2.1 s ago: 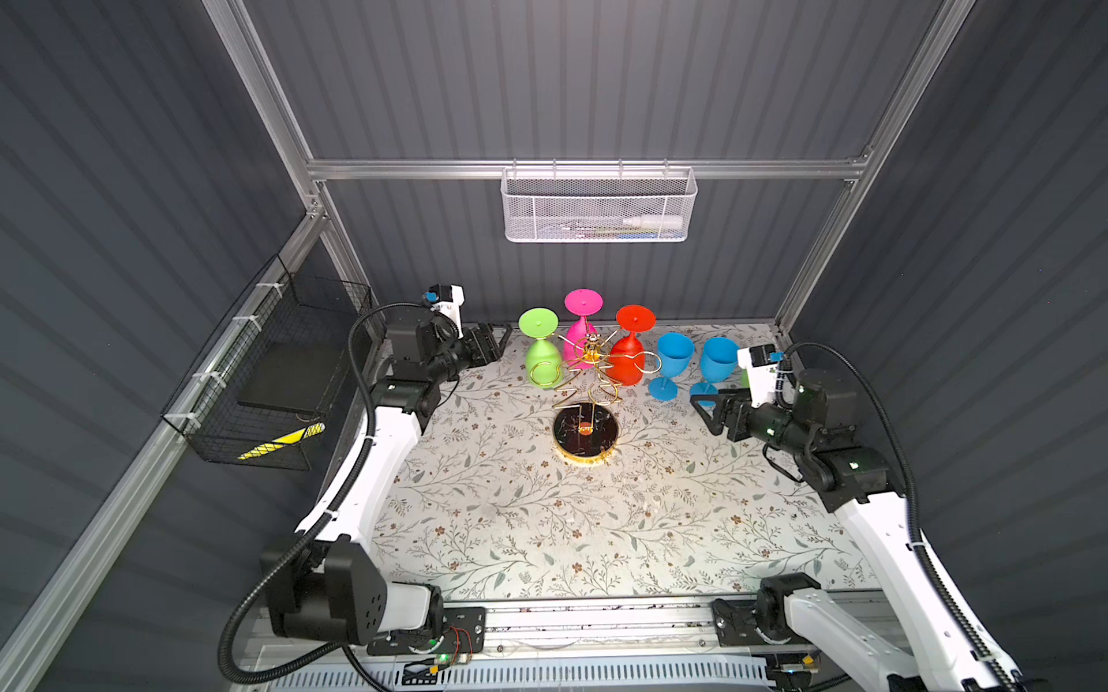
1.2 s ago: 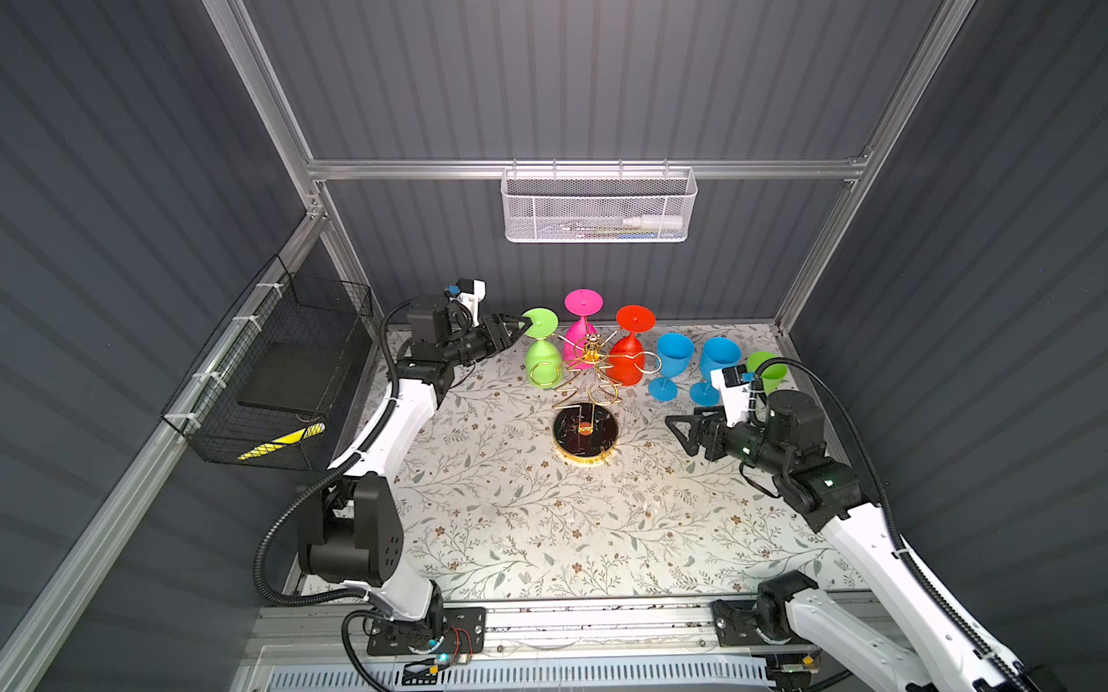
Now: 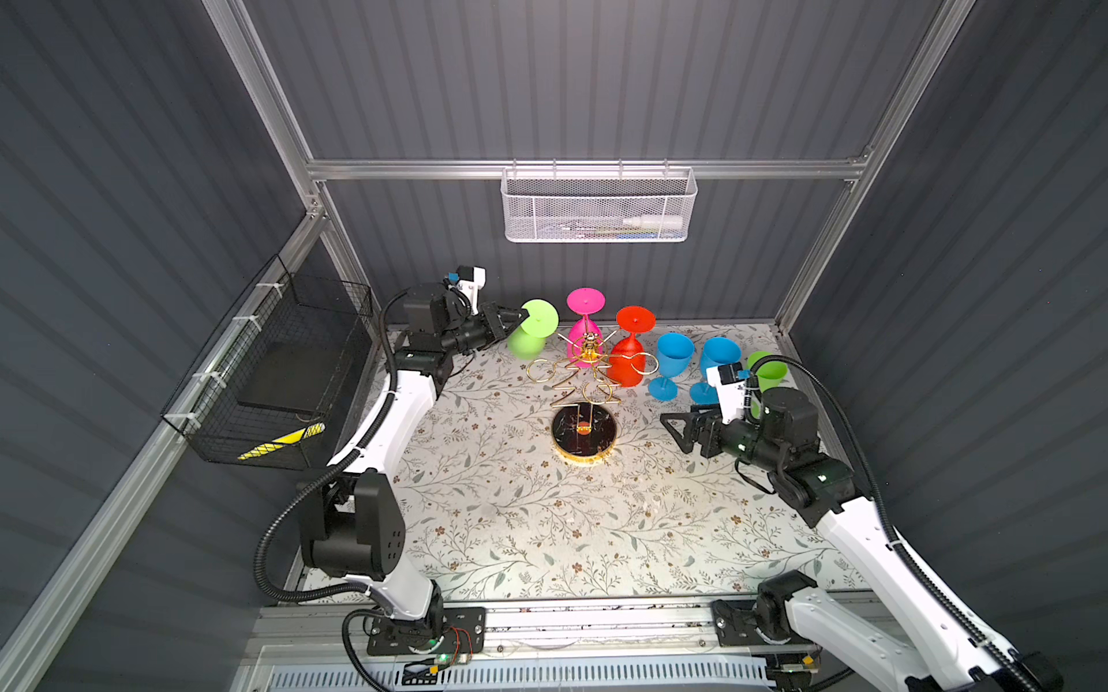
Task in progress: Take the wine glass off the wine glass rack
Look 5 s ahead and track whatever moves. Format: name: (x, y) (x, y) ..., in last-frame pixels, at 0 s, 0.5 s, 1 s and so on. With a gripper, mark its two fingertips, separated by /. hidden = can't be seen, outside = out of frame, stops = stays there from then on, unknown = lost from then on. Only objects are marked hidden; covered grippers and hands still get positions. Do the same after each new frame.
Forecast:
green plastic wine glass: (532, 330) (536, 330) (541, 331) (547, 337) (557, 335) (545, 324) (509, 311) (534, 294) (560, 277) (580, 276) (598, 286)
robot's left gripper: (525, 313)/(526, 312) (528, 309)/(529, 309) (530, 309)/(530, 308) (538, 318)/(539, 318) (550, 316)/(551, 315) (544, 306)/(545, 306) (500, 291)/(501, 291) (479, 259)/(479, 258) (517, 246)/(517, 246) (568, 264)/(568, 263) (590, 276)/(590, 275)
robot's right gripper: (661, 415)/(690, 406) (661, 416)/(690, 407) (661, 416)/(691, 407) (661, 416)/(691, 407) (661, 416)/(691, 407) (663, 418)/(693, 408) (664, 418)/(695, 408) (675, 406)/(711, 393) (676, 374)/(713, 351) (655, 364)/(690, 322) (629, 349)/(663, 302)

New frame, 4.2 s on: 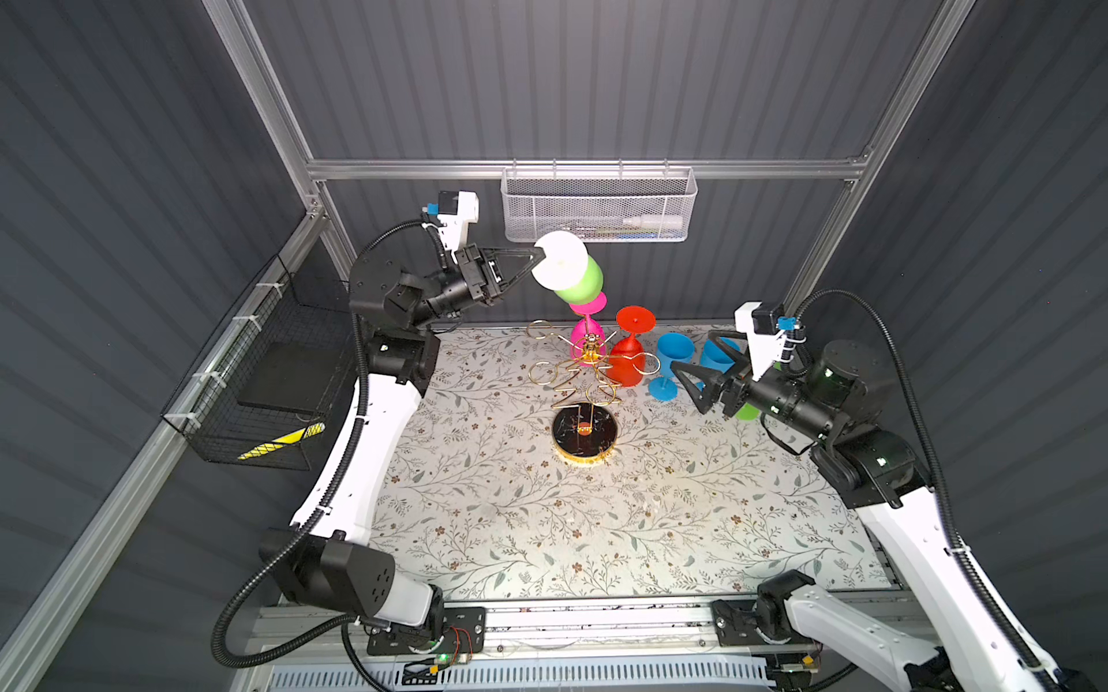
green plastic wine glass: (570, 270) (588, 280) (605, 290) (619, 297) (634, 301) (679, 325) (676, 347) (652, 368) (637, 371) (646, 363) (644, 339)
robot's left gripper: (540, 253)/(540, 252) (584, 273)/(584, 272) (593, 277)/(593, 276) (593, 276)/(593, 276) (594, 278)/(593, 273) (582, 289)/(589, 290) (582, 301)/(597, 328) (603, 307)/(614, 335) (609, 315)/(615, 332) (606, 318)/(607, 320) (590, 313)/(591, 314)
robot's right gripper: (671, 366)/(707, 335) (643, 363)/(677, 317) (619, 343)/(651, 298) (606, 328)/(636, 289) (614, 330)/(641, 298) (657, 363)/(687, 338) (662, 386)/(690, 369) (640, 400)/(665, 383) (625, 407)/(648, 389) (631, 399)/(661, 379) (671, 408)/(699, 388)

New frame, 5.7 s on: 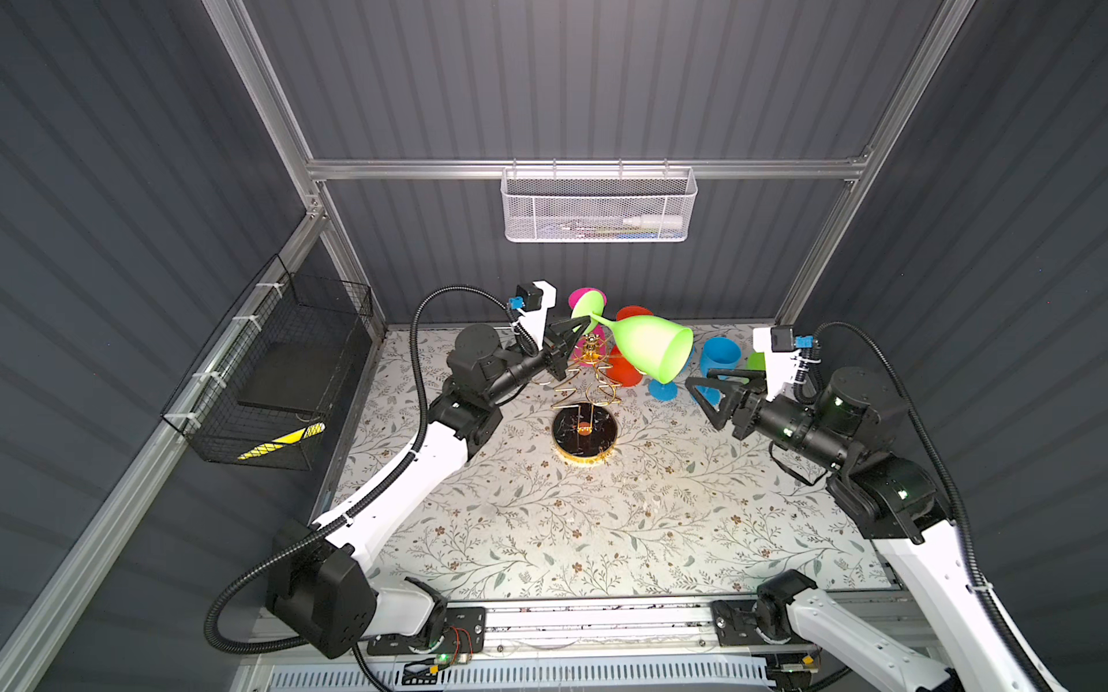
green plastic wine glass: (642, 341) (642, 341) (660, 339) (694, 336) (750, 393) (712, 417) (699, 415) (686, 413) stops
robot's left gripper: (588, 318)/(589, 319) (587, 318)/(589, 319) (587, 318)/(588, 319) (560, 309)/(590, 325) (505, 302)/(551, 312) (485, 316)/(533, 324) (472, 328)/(521, 333) (468, 329)/(519, 335) (466, 329)/(517, 335) (454, 315)/(491, 311) (491, 280)/(513, 276)
robot's right gripper: (686, 382)/(706, 373) (674, 358)/(688, 351) (675, 351)/(676, 350) (729, 352)/(729, 352) (784, 406)/(784, 406) (739, 417)/(739, 417) (708, 417)/(708, 417) (702, 401)/(702, 401) (697, 399)/(705, 398) (702, 378)/(726, 376) (705, 388)/(744, 386)

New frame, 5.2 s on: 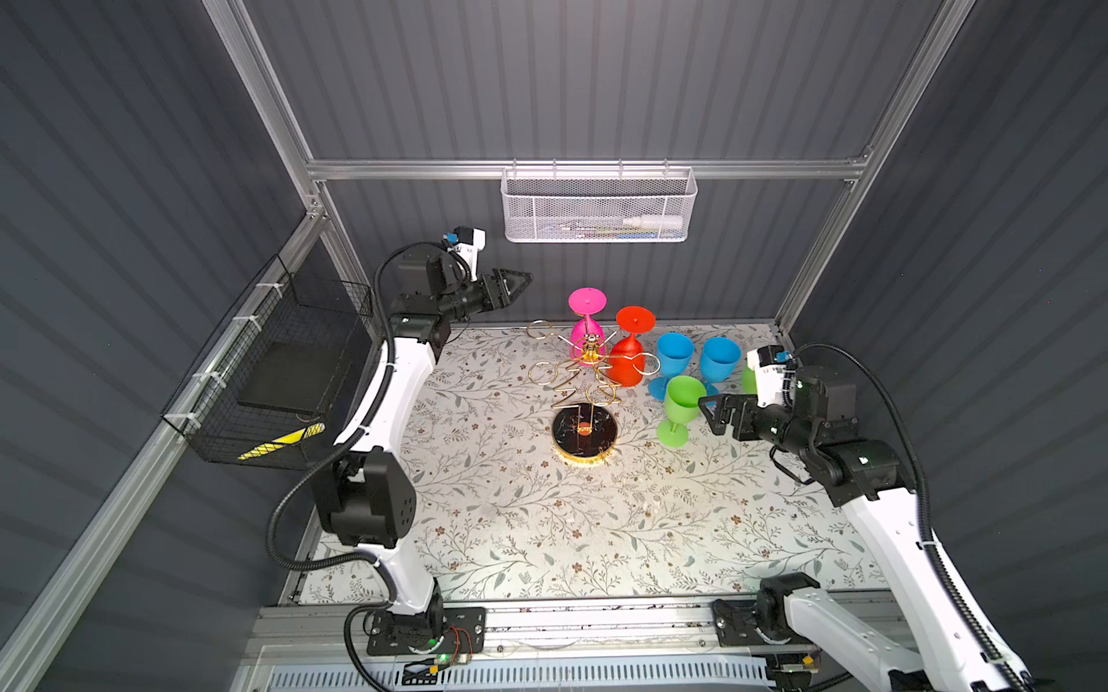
pink plastic wine glass: (587, 327) (587, 327) (587, 327) (586, 324) (583, 316) (581, 308) (586, 304) (588, 301) (587, 304) stops
robot's left gripper: (513, 281)/(529, 276) (548, 291)/(562, 286) (565, 302)/(581, 299) (568, 302)/(579, 301) (574, 296)/(577, 295) (581, 292)/(581, 292) (579, 287)/(580, 286) (579, 281)/(580, 281) (579, 287)/(579, 286) stops

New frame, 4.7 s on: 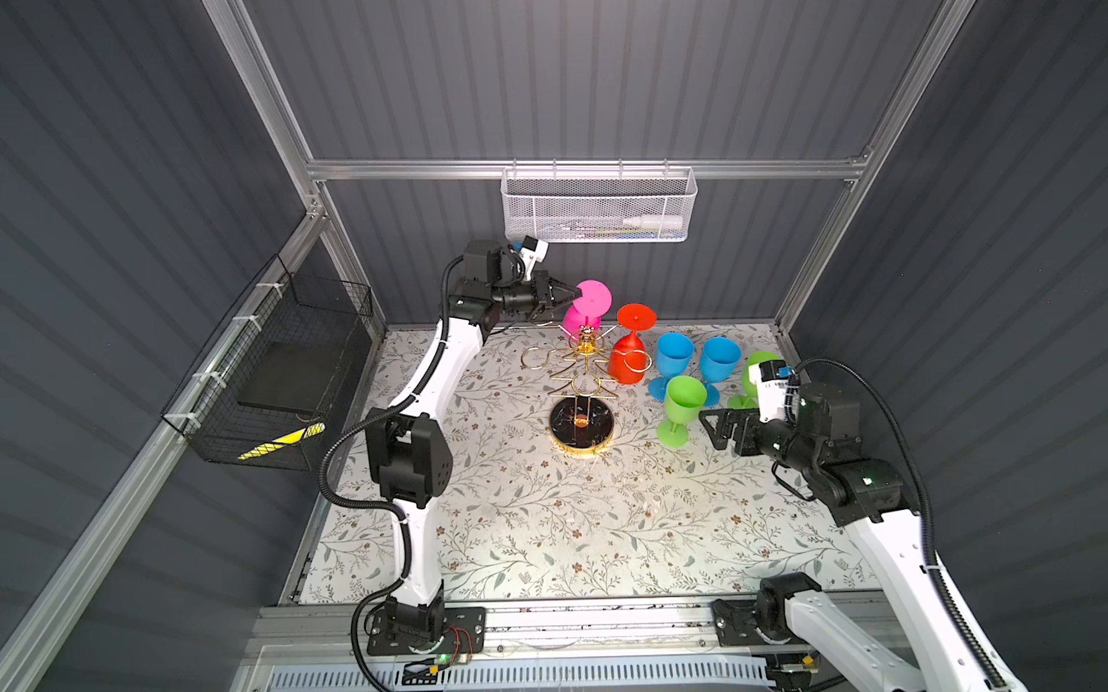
pink plastic wine glass: (585, 310) (585, 313) (590, 318) (594, 317) (597, 310) (603, 305) (606, 296) (606, 279) (598, 264) (582, 249) (568, 236)
robot's left gripper: (579, 292)/(579, 292) (580, 297)/(580, 296) (585, 302)/(586, 301) (588, 299)/(589, 299) (591, 294)/(591, 293) (594, 289)/(595, 289) (596, 280)/(596, 280) (596, 264)/(596, 263) (586, 250)/(586, 250) (565, 235)/(565, 234) (537, 217)/(537, 217)
robot's right gripper: (701, 413)/(741, 410) (701, 413)/(741, 410) (701, 413)/(742, 410) (702, 413)/(743, 411) (703, 413)/(744, 411) (704, 414)/(745, 412) (705, 415)/(746, 413) (705, 415)/(746, 413) (706, 415)/(748, 412) (707, 415)/(749, 412) (712, 394)/(756, 389)

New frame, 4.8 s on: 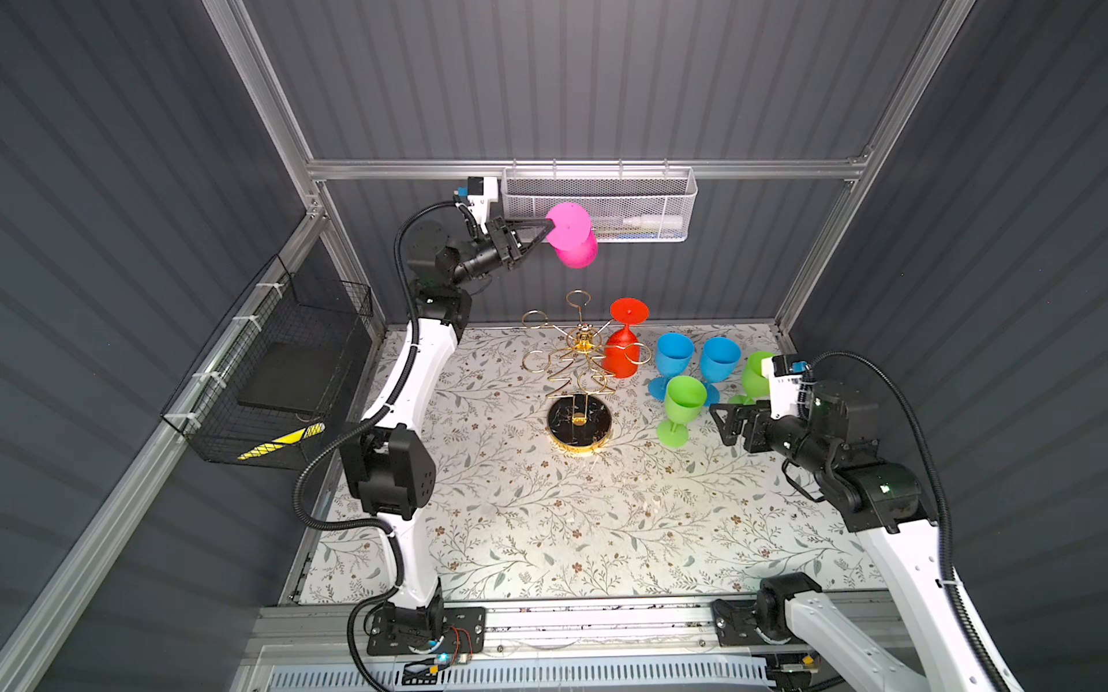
pink plastic wine glass: (573, 237) (562, 234) (560, 253) (560, 276) (562, 291) (561, 292) (559, 291) (581, 306) (626, 348) (630, 375) (623, 378)
robot's left gripper: (549, 223)/(549, 222) (525, 214)/(525, 213) (527, 247)/(526, 246) (526, 270)/(525, 270) (524, 274)/(523, 273) (523, 275)/(523, 274) (522, 274)/(521, 273) (524, 277)/(517, 271) (540, 300)/(549, 312) (553, 321)/(563, 342) (561, 330)/(570, 355)
robot's right gripper: (711, 406)/(755, 402) (707, 365)/(751, 354) (647, 366)/(685, 329) (592, 359)/(622, 307) (570, 334)/(600, 284) (556, 321)/(586, 275) (555, 320)/(579, 284) (574, 336)/(598, 303) (620, 390)/(645, 364) (621, 413)/(645, 391) (612, 416)/(635, 396)

